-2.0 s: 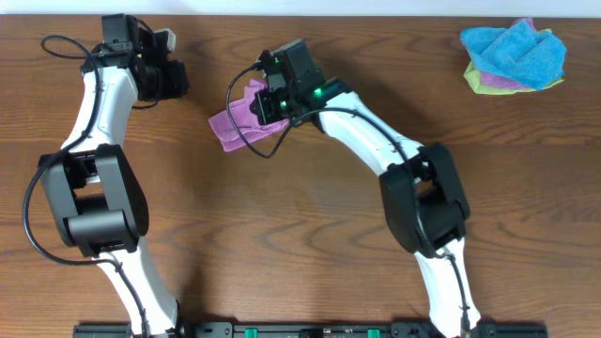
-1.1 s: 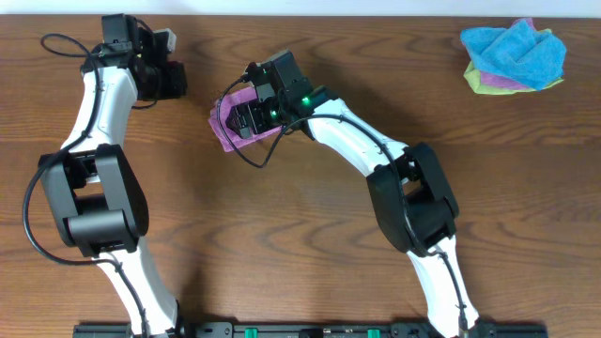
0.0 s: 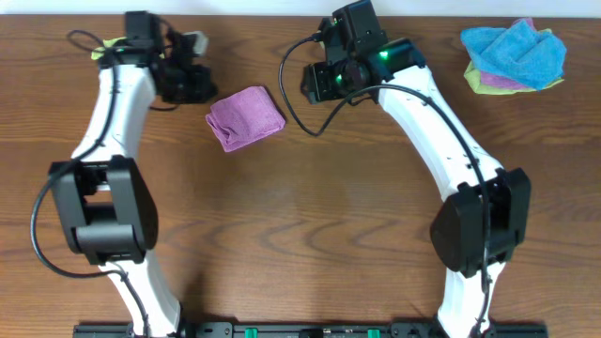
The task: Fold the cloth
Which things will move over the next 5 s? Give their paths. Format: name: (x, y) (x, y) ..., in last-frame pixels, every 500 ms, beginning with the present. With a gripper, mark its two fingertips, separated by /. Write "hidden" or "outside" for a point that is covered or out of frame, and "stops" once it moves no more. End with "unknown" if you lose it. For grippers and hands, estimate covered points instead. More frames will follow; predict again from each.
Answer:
robot's left gripper: (223, 91)/(224, 91) (262, 116)/(262, 117) (261, 132)/(262, 132) (259, 127)/(260, 127) (266, 133)/(267, 134) (262, 110)/(263, 110) (240, 117)/(241, 117) (238, 122)/(239, 122) (247, 91)/(247, 91) (209, 120)/(211, 119) (197, 144)/(206, 142)
robot's right gripper: (306, 89)/(325, 86) (360, 99)/(360, 99) (390, 95)/(390, 95) (390, 96)/(390, 96) (390, 96)/(390, 96) (390, 96)/(390, 96) (389, 92)/(389, 92) (389, 91)/(389, 91) (389, 93)/(389, 93) (383, 92)/(409, 91) (383, 94)/(416, 93)

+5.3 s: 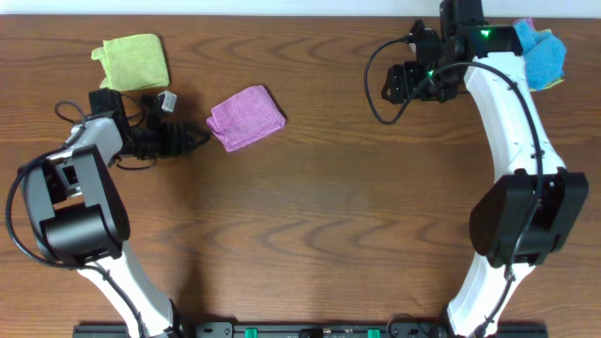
purple cloth: (246, 117) (247, 117) (249, 117) (259, 114) (263, 103) (255, 73) (240, 46) (187, 43) (150, 39) (146, 44) (141, 48)
robot's left gripper: (197, 139)/(211, 136) (215, 131)/(237, 128) (220, 125)/(242, 122) (242, 120)/(248, 119) (249, 113)/(249, 113) (252, 65)/(253, 65) (226, 45)/(226, 45) (173, 40)/(173, 40) (138, 37)/(139, 37) (134, 51)/(134, 51) (118, 52)/(119, 52)

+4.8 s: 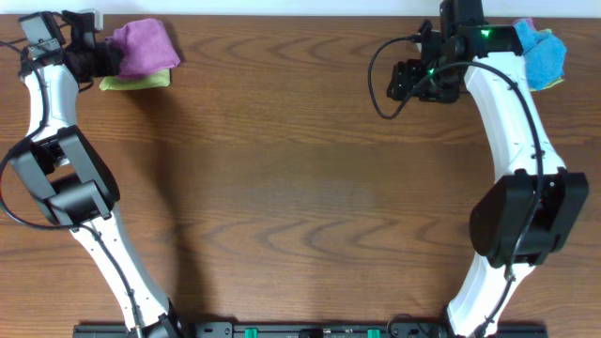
purple cloth: (144, 48) (136, 48) (132, 50) (129, 51) stops
robot's left gripper: (122, 54)/(123, 54) (113, 54)/(114, 54) (79, 62)/(107, 60) (58, 63)/(91, 60) (93, 25)/(98, 25) (122, 59)/(123, 58) (160, 107)/(161, 107) (145, 174)/(195, 186) (144, 171)/(195, 183) (132, 179)/(187, 191) (151, 181)/(201, 191)
robot's right gripper: (388, 92)/(419, 96) (388, 91)/(419, 96) (388, 91)/(419, 96) (388, 91)/(419, 96) (395, 91)/(411, 94) (443, 91)/(443, 91) (490, 156)/(490, 156) (453, 217)/(513, 226) stops

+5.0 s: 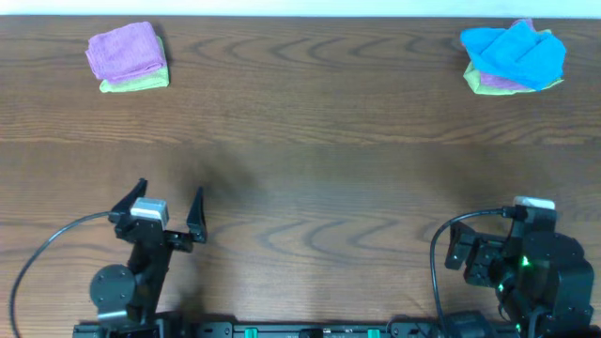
robot's left gripper: (151, 181)/(201, 191) (161, 185)/(208, 194) (160, 190)/(207, 196) (150, 192)/(197, 193) stops
robot's right gripper: (452, 221)/(511, 230) (452, 221)/(511, 230) (452, 221)/(511, 230) (452, 221)/(511, 230) (452, 221)/(511, 230) (456, 221)/(517, 230) (450, 210)/(505, 218) (438, 212)/(488, 219) stops

